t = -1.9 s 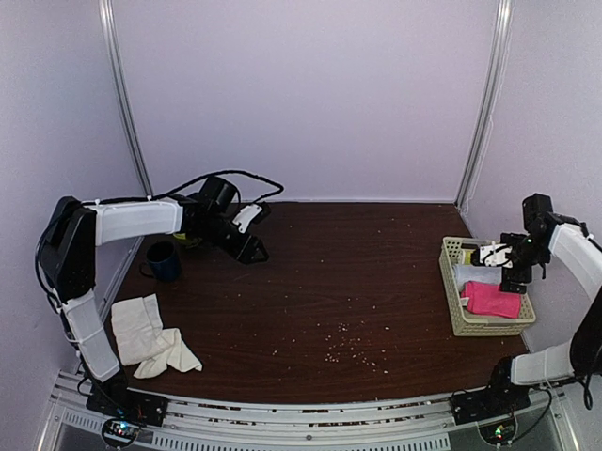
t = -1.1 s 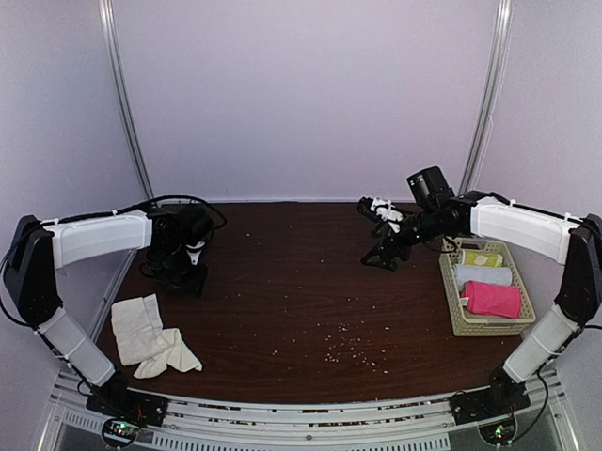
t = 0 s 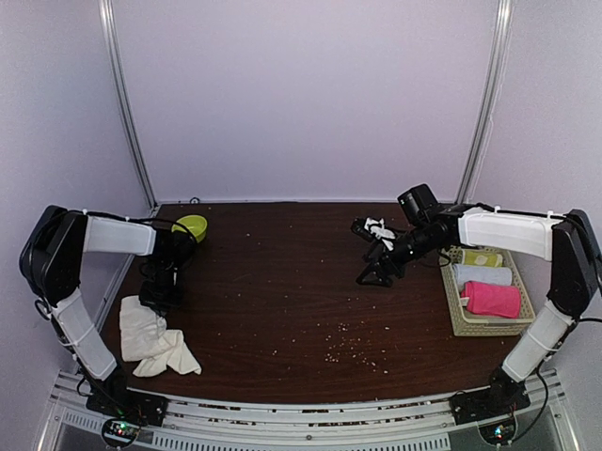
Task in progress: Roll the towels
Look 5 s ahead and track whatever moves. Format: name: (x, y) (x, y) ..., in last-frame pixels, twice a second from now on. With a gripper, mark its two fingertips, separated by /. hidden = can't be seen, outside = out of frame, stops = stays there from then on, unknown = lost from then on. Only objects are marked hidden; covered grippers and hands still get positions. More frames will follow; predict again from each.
white towel with blue motif: (153, 339) (298, 276) (311, 307) (311, 307) (311, 307) (309, 310) (309, 309) (309, 310) (309, 310) (308, 303) (303, 274)
robot's left gripper: (165, 315)/(165, 315) (307, 246)/(307, 246) (288, 271)/(307, 296) (235, 268)/(254, 274) (225, 279)/(244, 283) (225, 282)/(244, 287) (225, 278)/(242, 282) (309, 274)/(320, 290) (316, 303)/(322, 311) (320, 293)/(320, 293) (347, 217)/(347, 217)
robot's right gripper: (357, 282)/(364, 260) (367, 239)/(376, 219) (389, 264)/(397, 246) (368, 301)/(374, 293) (352, 304)/(357, 300) (350, 305)/(351, 304) (348, 284)/(348, 284) (365, 268)/(369, 265) (369, 275)/(375, 271) (370, 275)/(375, 272) (398, 238)/(404, 236)

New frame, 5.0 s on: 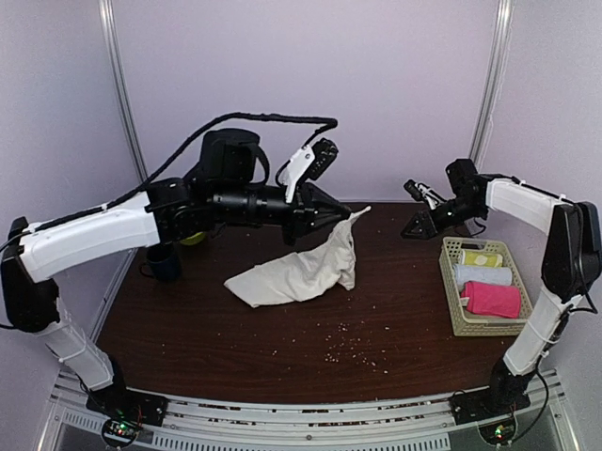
white towel with blue motif: (303, 271) (303, 274) (304, 277) (305, 273) (305, 258) (309, 292) (310, 297) (310, 297) (324, 280) (336, 267) (339, 267)
robot's left gripper: (348, 219)/(348, 219) (319, 318)/(319, 319) (236, 266)/(253, 268) (240, 290)/(247, 289) (223, 188)/(223, 188) (228, 296)/(238, 302) (223, 286)/(236, 289) (223, 291)/(236, 294) (219, 287)/(233, 290) (233, 289)/(247, 289) (271, 288)/(272, 288)
robot's right gripper: (401, 235)/(406, 234) (392, 251)/(399, 246) (338, 232)/(351, 222) (338, 255)/(344, 250) (398, 163)/(400, 162) (409, 307)/(409, 292) (386, 261)/(393, 255) (366, 259)/(373, 259) (372, 209)/(373, 209) (384, 210)/(385, 210) (382, 214)/(383, 214)

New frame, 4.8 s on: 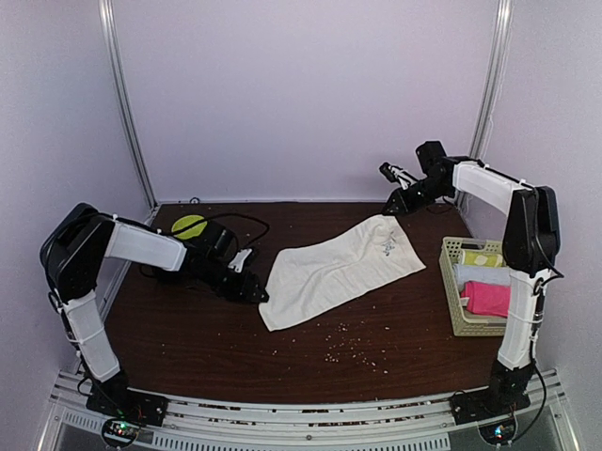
white towel with blue motif: (336, 269) (342, 264) (344, 270) (345, 283) (345, 297) (341, 291) (335, 279) stops
robot's left gripper: (256, 299)/(268, 298) (276, 252)/(276, 252) (248, 302)/(261, 313) (262, 297)/(274, 299) (289, 308)/(291, 308) (260, 173)/(260, 173) (253, 320)/(260, 331) (262, 306)/(268, 320) (260, 304)/(266, 316) (256, 305)/(256, 305) (225, 234)/(225, 234)
robot's right gripper: (384, 212)/(384, 212) (385, 216)/(385, 216) (395, 261)/(396, 260) (395, 262)/(396, 262) (393, 258)/(394, 258) (405, 188)/(406, 188) (406, 260)/(406, 259) (410, 271)/(410, 270) (410, 272)/(410, 271) (410, 260)/(410, 260) (429, 185)/(430, 184)

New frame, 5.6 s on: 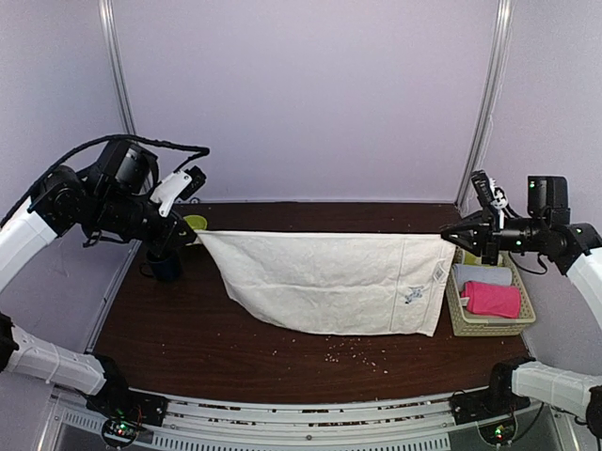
white towel with blue motif: (329, 280) (325, 295) (321, 282) (320, 277) (320, 277) (320, 277) (320, 280) (320, 283) (315, 293) (304, 309) (299, 314)
robot's left gripper: (194, 237)/(194, 237) (225, 246)/(225, 246) (223, 237)/(235, 240) (230, 274)/(230, 274) (231, 293)/(231, 293) (228, 301)/(228, 301) (210, 323)/(210, 323) (238, 289)/(238, 289) (225, 316)/(225, 316) (206, 346)/(206, 346) (203, 280)/(217, 280)
robot's right gripper: (442, 233)/(442, 232) (408, 239)/(409, 239) (390, 216)/(410, 215) (393, 251)/(399, 245) (407, 293)/(409, 290) (412, 302)/(414, 300) (411, 317)/(412, 313) (416, 315)/(418, 312) (416, 316)/(417, 313) (414, 336)/(416, 331) (409, 267)/(415, 258)

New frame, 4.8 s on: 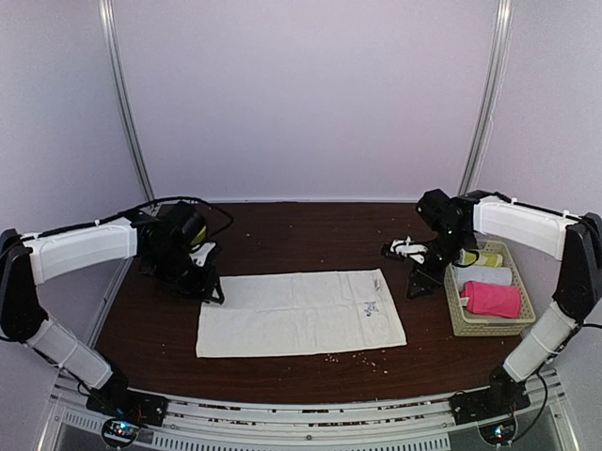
white towel with blue motif: (299, 314) (299, 314) (299, 314) (299, 314) (299, 313) (301, 307) (302, 300) (303, 297) (303, 311) (305, 317) (307, 320)
robot's left gripper: (210, 300)/(222, 301) (199, 280)/(213, 280) (201, 282)/(212, 281) (205, 280)/(214, 280) (209, 278)/(213, 277) (212, 276)/(212, 276) (209, 254)/(209, 254) (203, 272)/(203, 272) (205, 294)/(205, 294) (205, 306)/(205, 306) (208, 316)/(208, 316)
robot's right gripper: (408, 297)/(413, 284) (397, 269)/(404, 263) (374, 271)/(381, 267) (373, 272)/(379, 268) (374, 272)/(379, 268) (377, 266)/(378, 266) (380, 241)/(380, 241) (389, 250)/(389, 249) (395, 276)/(396, 275) (402, 290)/(402, 290) (404, 302)/(404, 301)

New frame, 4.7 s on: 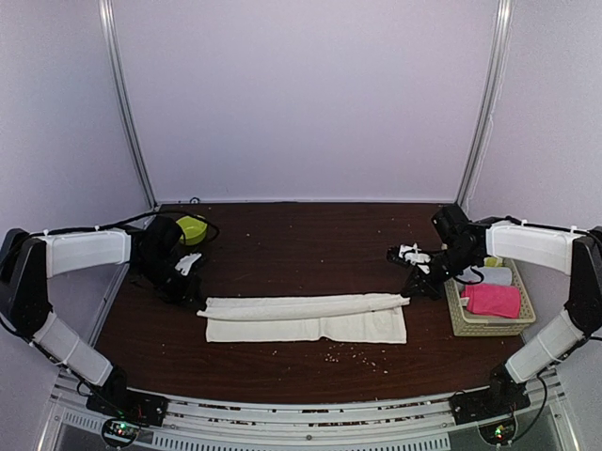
white towel with blue motif: (306, 319) (307, 320) (308, 324) (309, 325) (309, 327) (309, 332) (308, 338) (308, 338) (309, 315) (309, 307) (309, 307)
robot's left gripper: (205, 308)/(205, 308) (208, 318)/(208, 318) (208, 323)/(208, 323) (211, 315)/(211, 315) (211, 313)/(211, 313) (210, 317)/(210, 317) (210, 289)/(218, 290) (228, 301)/(231, 302) (228, 305)/(231, 306) (224, 283)/(230, 284) (233, 297)/(239, 298)
robot's right gripper: (403, 294)/(403, 293) (403, 306)/(403, 306) (403, 326)/(402, 325) (403, 307)/(403, 306) (402, 308)/(402, 307) (402, 356)/(401, 354) (399, 359)/(394, 347) (393, 341)/(393, 332) (381, 294)/(382, 286) (398, 279)/(403, 268) (395, 296)/(403, 289)

